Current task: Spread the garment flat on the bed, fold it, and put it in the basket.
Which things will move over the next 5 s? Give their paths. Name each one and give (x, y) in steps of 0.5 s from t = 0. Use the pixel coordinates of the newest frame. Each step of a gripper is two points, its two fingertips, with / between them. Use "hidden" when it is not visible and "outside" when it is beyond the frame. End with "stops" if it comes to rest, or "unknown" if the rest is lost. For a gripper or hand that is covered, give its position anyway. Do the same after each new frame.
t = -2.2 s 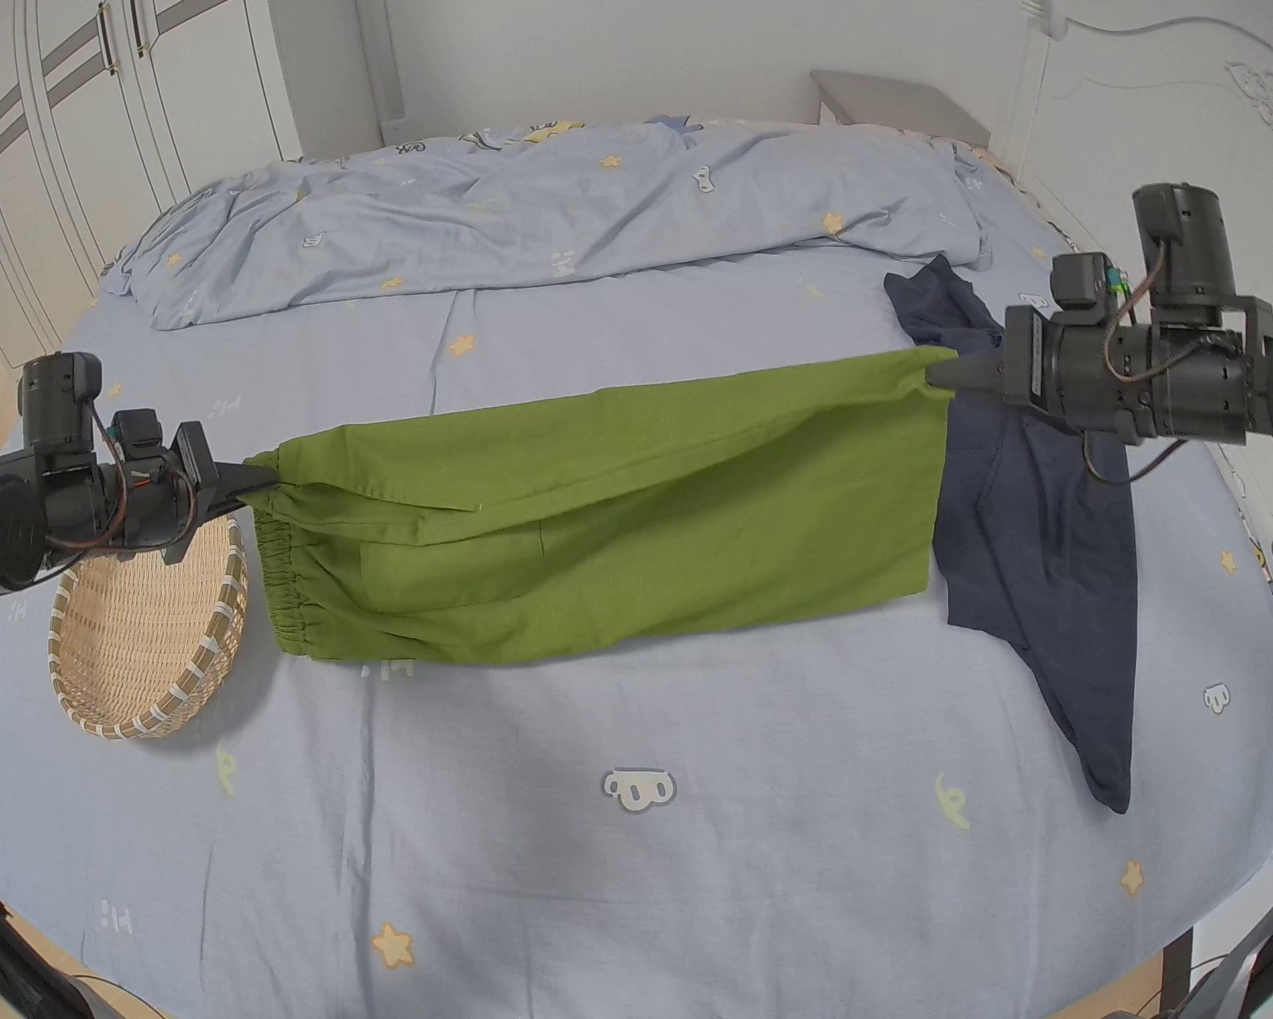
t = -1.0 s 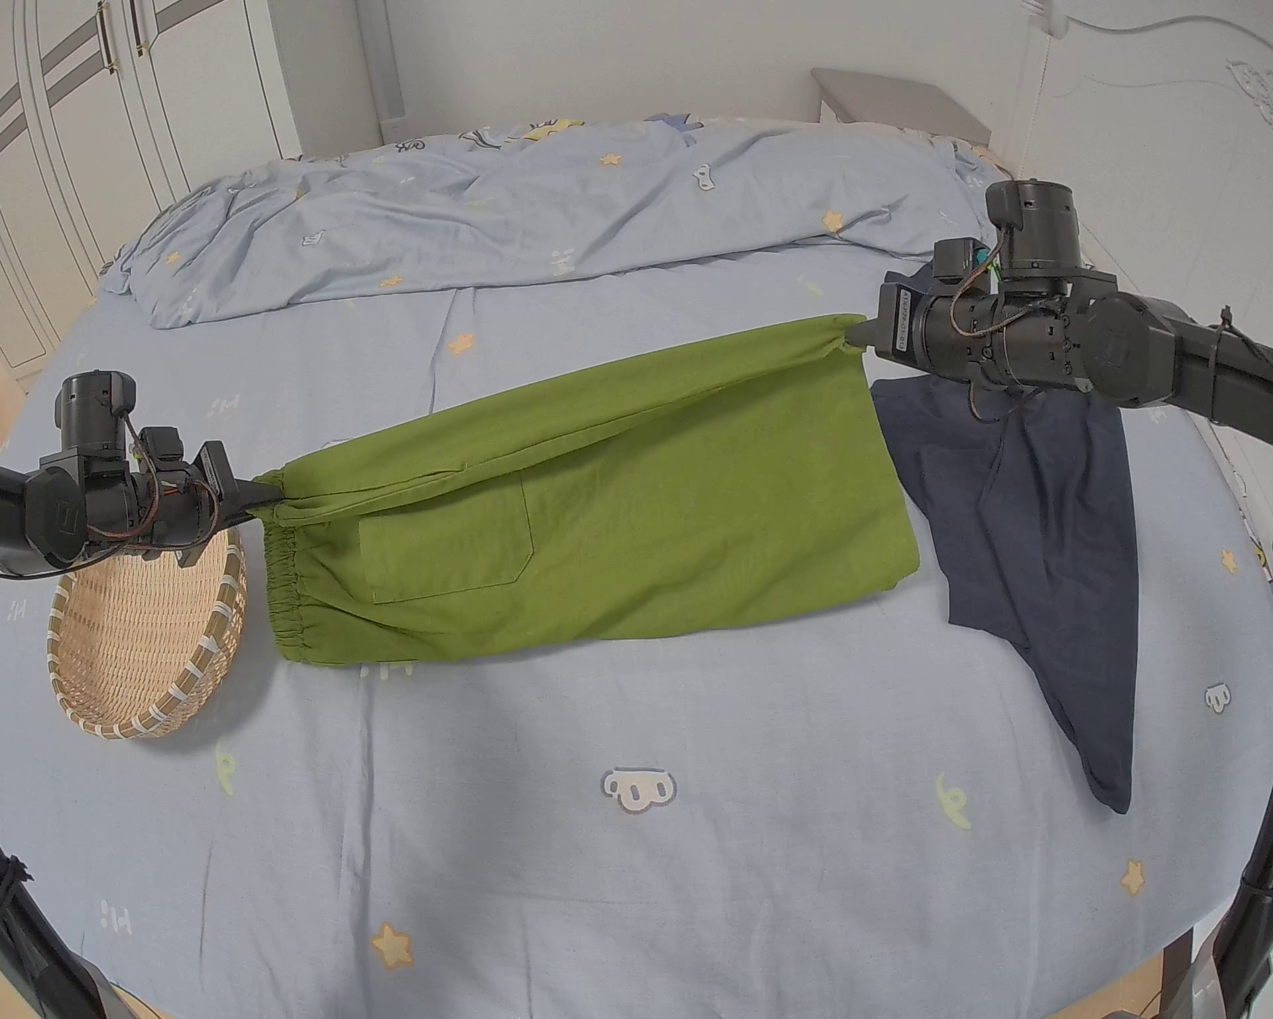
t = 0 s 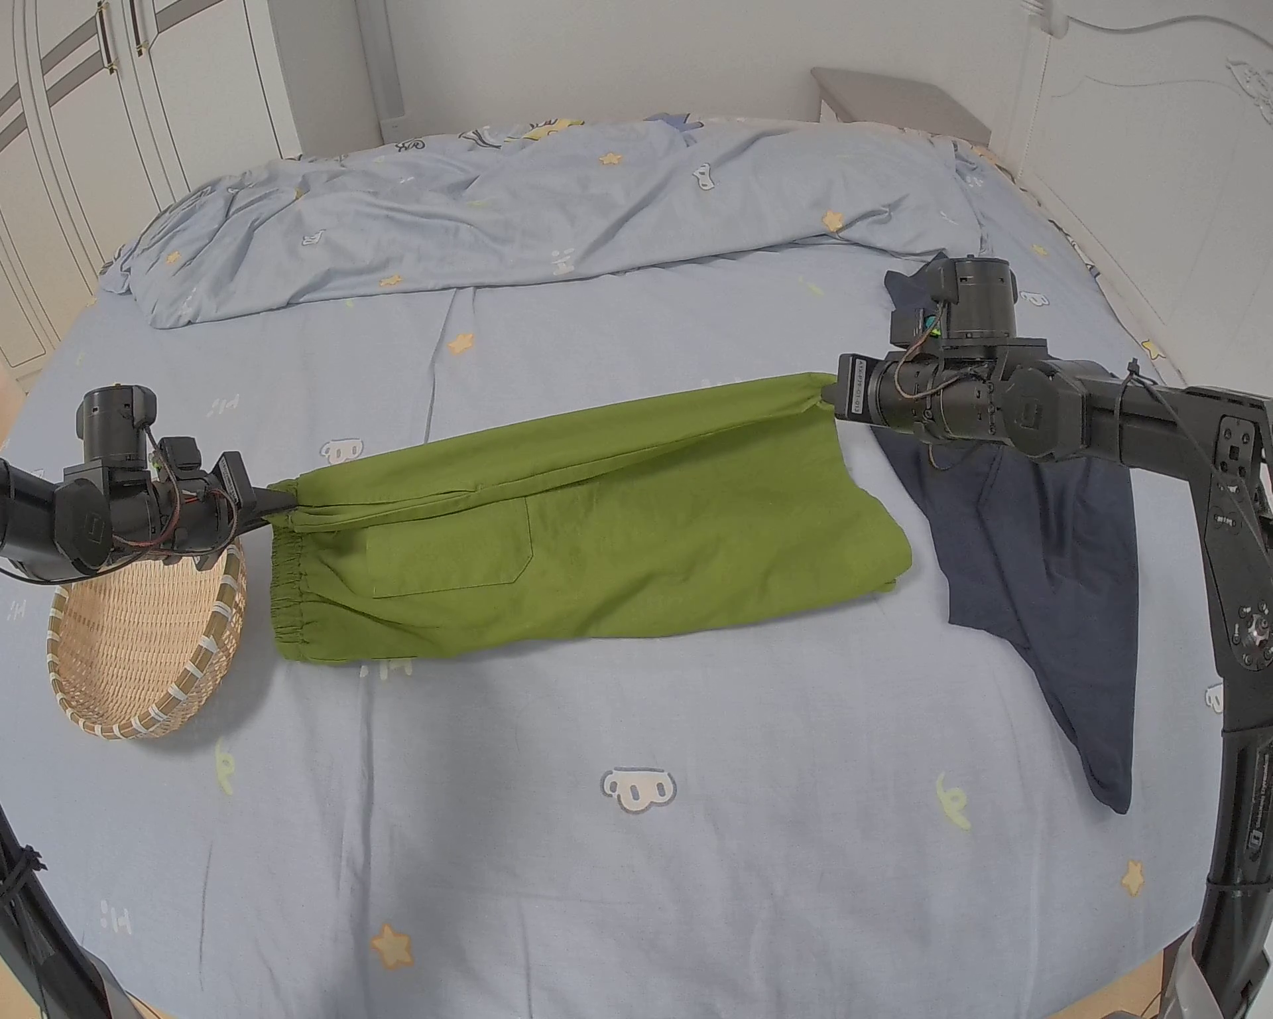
robot's left gripper: (279, 498)/(284, 492) (273, 508)/(305, 472) (287, 494)/(336, 441) (309, 465)/(356, 404) (321, 449)/(367, 389) (290, 460)/(340, 390) (268, 509)/(328, 454) (269, 535)/(329, 484) (280, 555)/(338, 507) (301, 557)/(351, 503) (314, 547)/(344, 509)
robot's right gripper: (824, 400)/(830, 401) (786, 415)/(849, 423) (781, 376)/(862, 389) (792, 360)/(875, 376) (821, 335)/(905, 354) (839, 360)/(922, 385) (873, 403)/(949, 430) (868, 415)/(943, 441) (862, 425)/(938, 450) stops

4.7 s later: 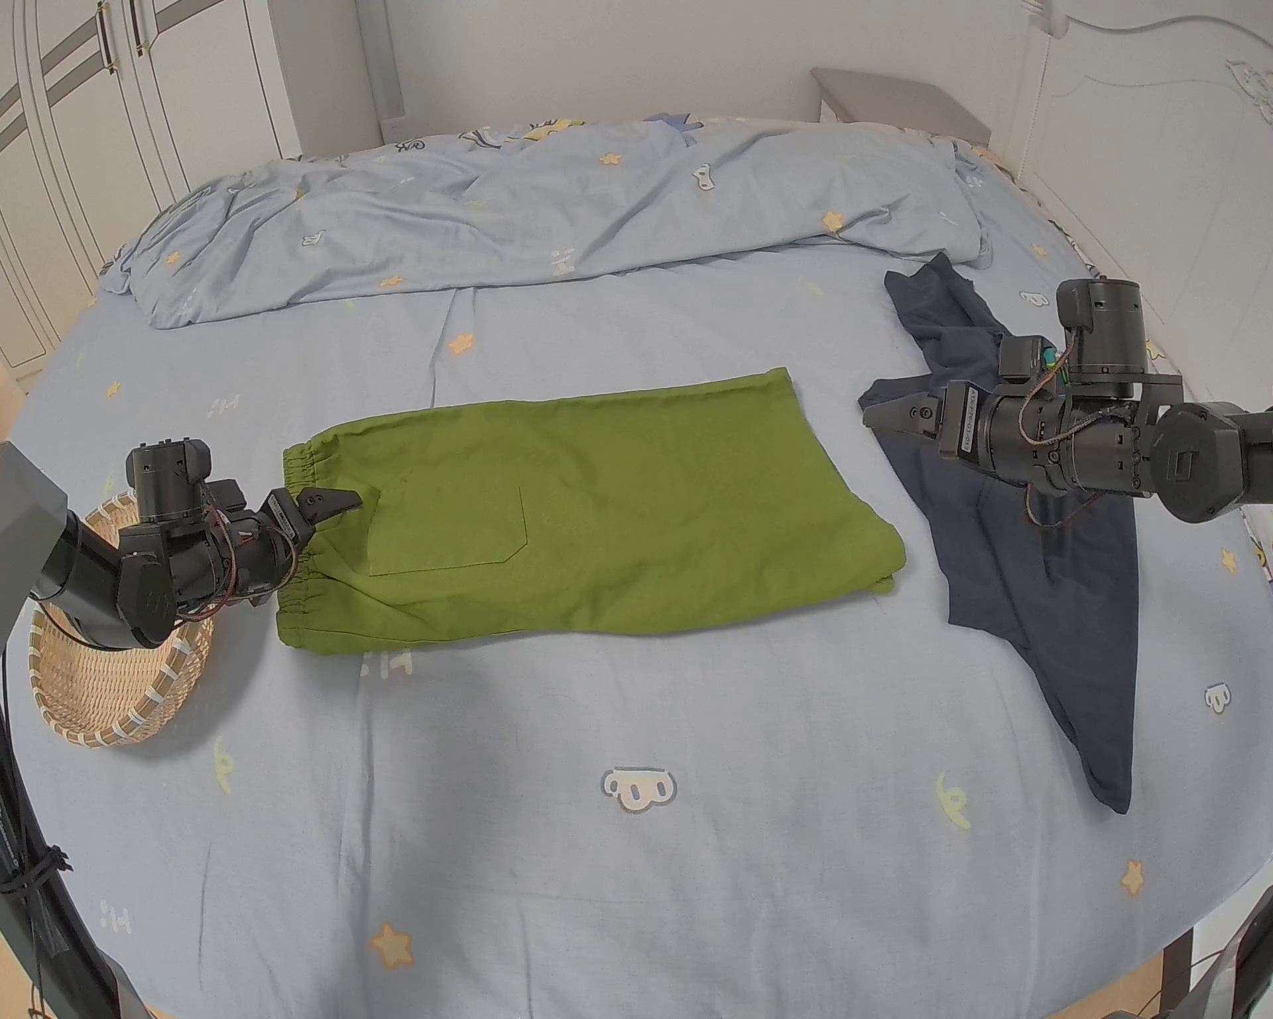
green shorts: (585, 516) (583, 516) (577, 512) (577, 512) (577, 512) (577, 512) (577, 512) (587, 539) (590, 693) (582, 769) (567, 794)
robot's left gripper: (306, 548)/(351, 491) (325, 532)/(330, 524) (318, 510)/(325, 501) (319, 508)/(326, 499) (319, 508)/(326, 499) (319, 507)/(326, 498) (316, 508)/(323, 499) (315, 527)/(322, 518) (277, 652)/(285, 645) (261, 760)/(270, 755) (261, 783)/(269, 780)
robot's right gripper: (859, 427)/(935, 452) (859, 427)/(934, 453) (853, 468)/(924, 490) (819, 513)/(881, 541) (808, 534)/(864, 564) (819, 542)/(858, 563) (852, 541)/(857, 544) (884, 557)/(889, 560) (930, 733)/(935, 734) (935, 867)/(939, 866) (903, 885)/(951, 868)

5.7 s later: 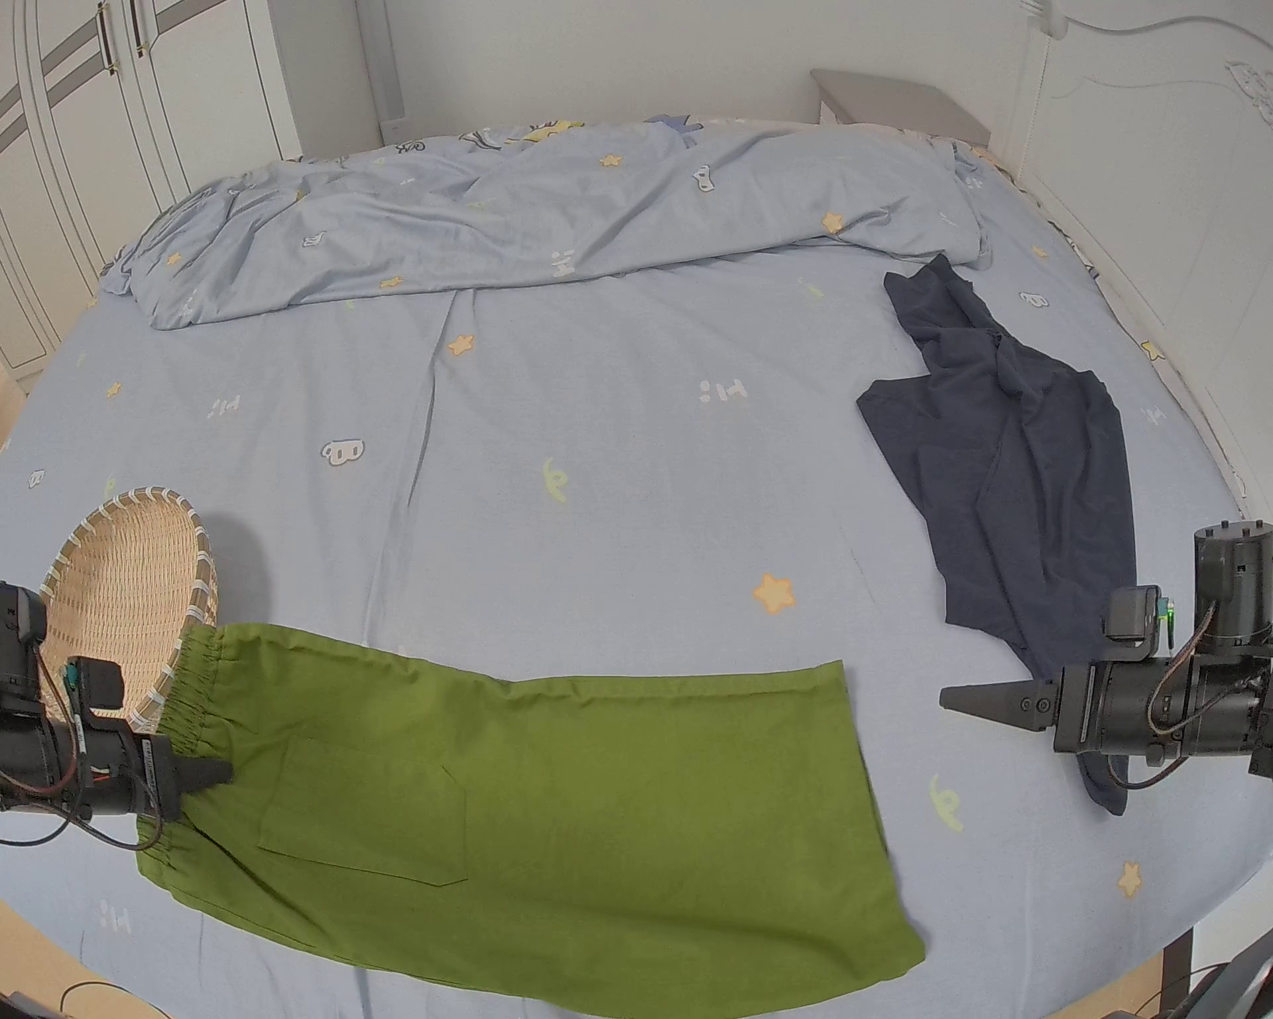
green shorts: (547, 828) (534, 819) (520, 810) (556, 817) (603, 826) (624, 832) (635, 839) stops
robot's left gripper: (210, 754)/(220, 755) (178, 700)/(189, 702) (247, 673)/(262, 674) (395, 745)/(416, 738) (508, 773)/(530, 763) (612, 760)/(635, 749) (640, 791)/(697, 766) (607, 779)/(746, 712) (433, 773)/(521, 735) (431, 788)/(508, 770) (460, 821)/(536, 807)
robot's right gripper: (936, 704)/(992, 701) (943, 689)/(999, 687) (945, 686)/(1002, 684) (940, 693)/(998, 690) (939, 699)/(997, 696) (935, 703)/(995, 699) (933, 705)/(994, 700) (930, 710)/(990, 704) (857, 770)/(919, 734) (685, 891)/(760, 823) (660, 955)/(730, 894)

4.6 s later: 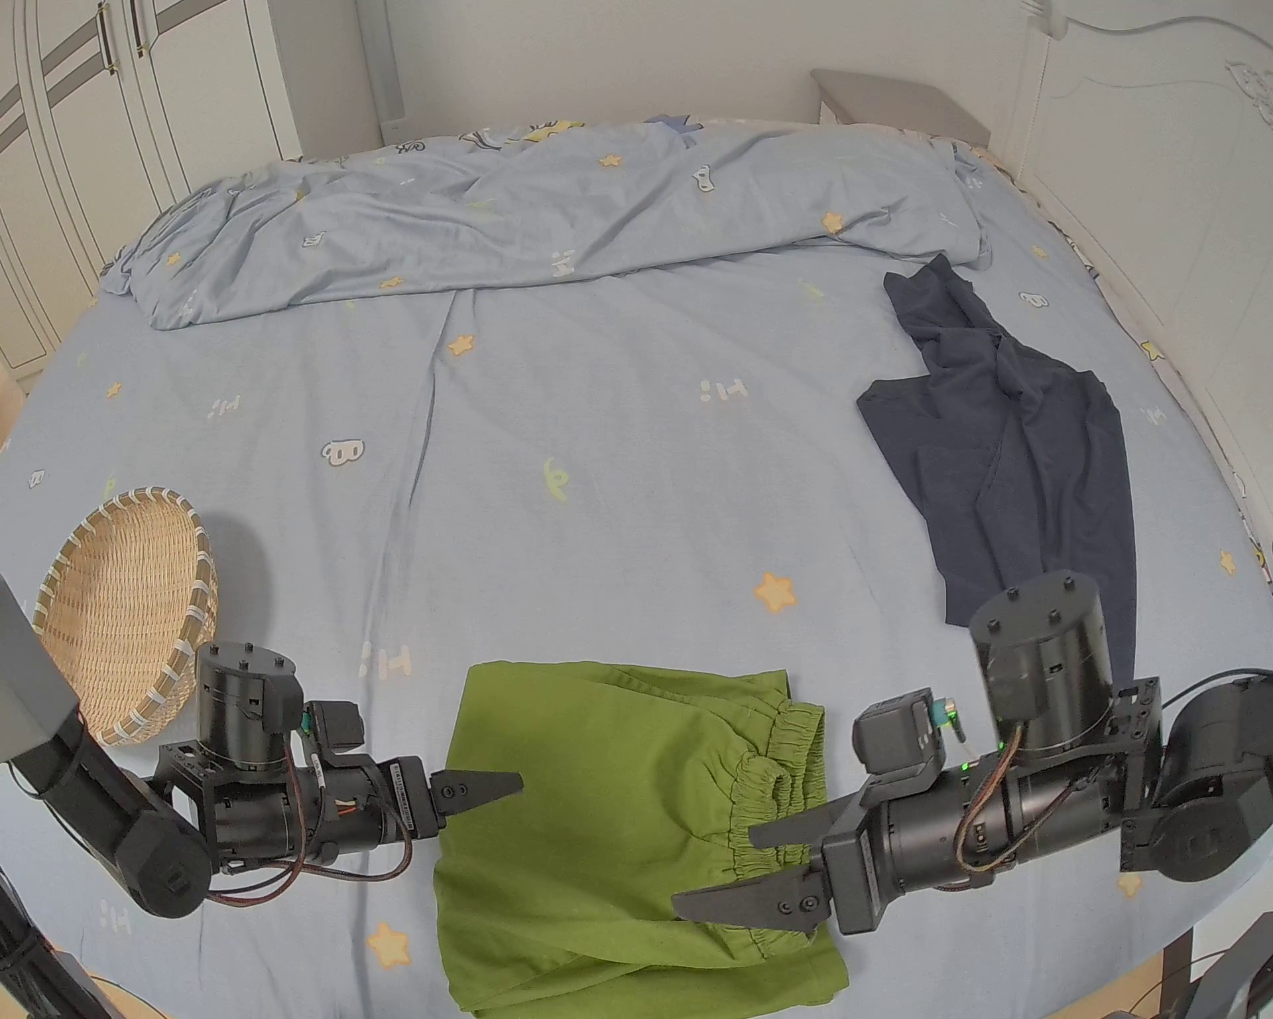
green shorts: (636, 844) (637, 844) (640, 844) (646, 845) (646, 846) (590, 802) (519, 748) (478, 722) (478, 731) (482, 735) (422, 671)
woven wicker basket: (123, 619) (123, 619) (123, 619) (123, 619) (123, 619) (123, 619) (123, 619) (133, 621) (175, 629) (237, 638) (277, 643)
robot's left gripper: (437, 787)/(513, 770) (467, 829)/(544, 816) (504, 819)/(580, 806) (539, 824)/(613, 814) (559, 831)/(570, 829) (537, 793)/(549, 791) (461, 687)/(474, 685) (423, 627)/(435, 625) (465, 669)/(479, 668) (485, 693)/(499, 695) (415, 634)/(427, 640)
robot's right gripper: (670, 906)/(745, 839) (664, 959)/(735, 899) (701, 962)/(769, 908) (725, 966)/(787, 914) (731, 951)/(793, 901) (787, 810)/(849, 779) (909, 660)/(962, 659) (934, 637)/(983, 637) stops

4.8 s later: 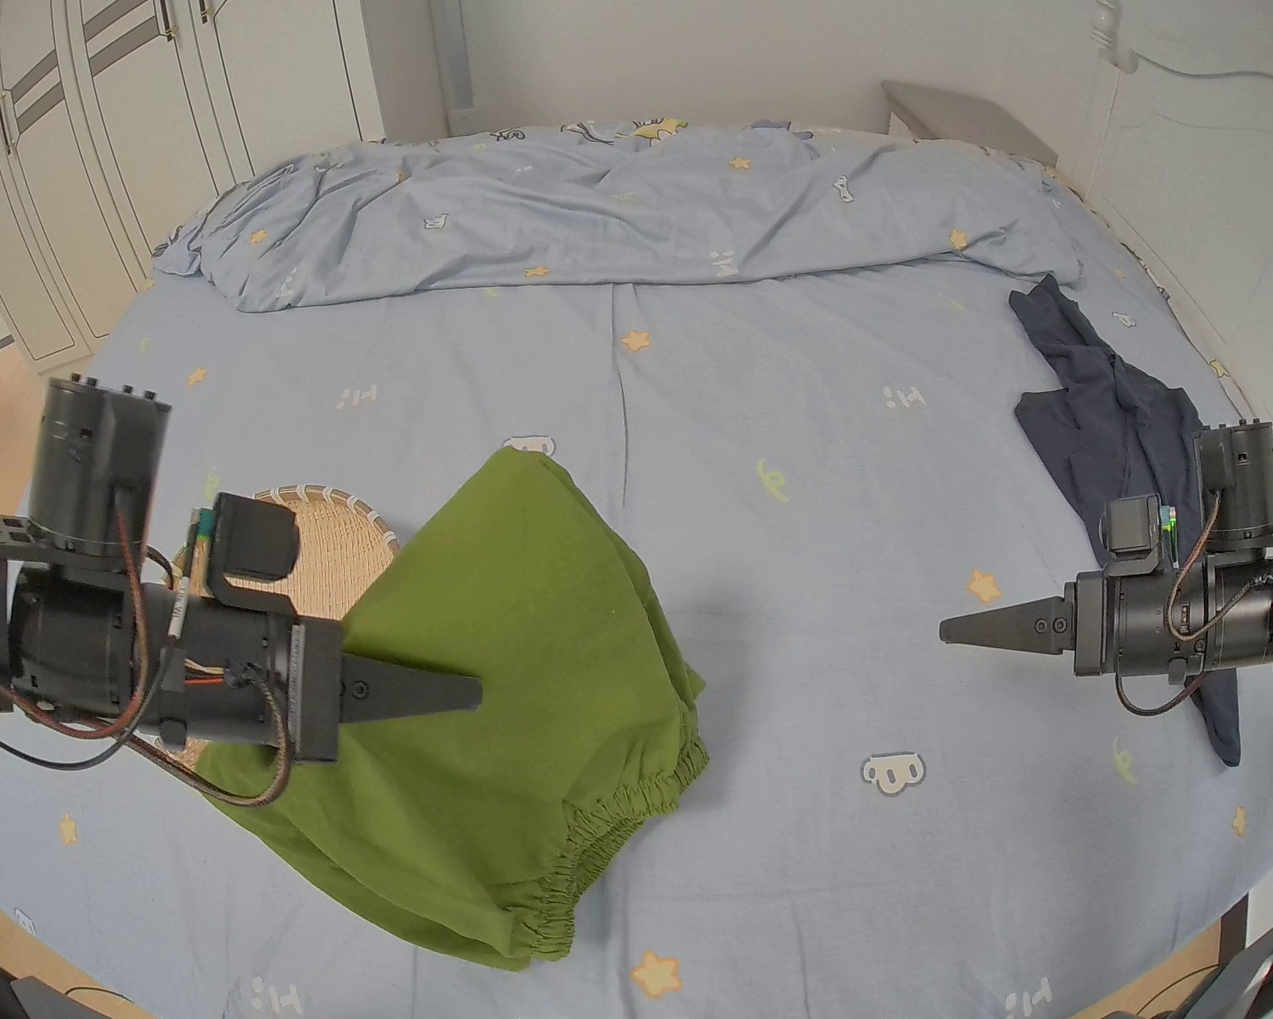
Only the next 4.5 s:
green shorts: (473, 720) (344, 597) (311, 596) (277, 595) (267, 607) stops
robot's left gripper: (457, 671)/(470, 674) (291, 499)/(301, 500) (180, 363)/(187, 355) (208, 512)/(216, 506) (197, 582)/(236, 558) (101, 508)/(161, 482) (49, 573)/(110, 581) (97, 828)/(177, 923) (49, 853)/(135, 888) (60, 854)/(151, 907)
robot's right gripper: (937, 638)/(985, 637) (934, 642)/(983, 639) (936, 640)/(984, 637) (936, 640)/(985, 637) (942, 636)/(989, 633) (943, 641)/(990, 635) (1090, 753)/(1121, 694) (1131, 955)/(1178, 860) (1188, 862)/(1251, 815) (1203, 848)/(1268, 806)

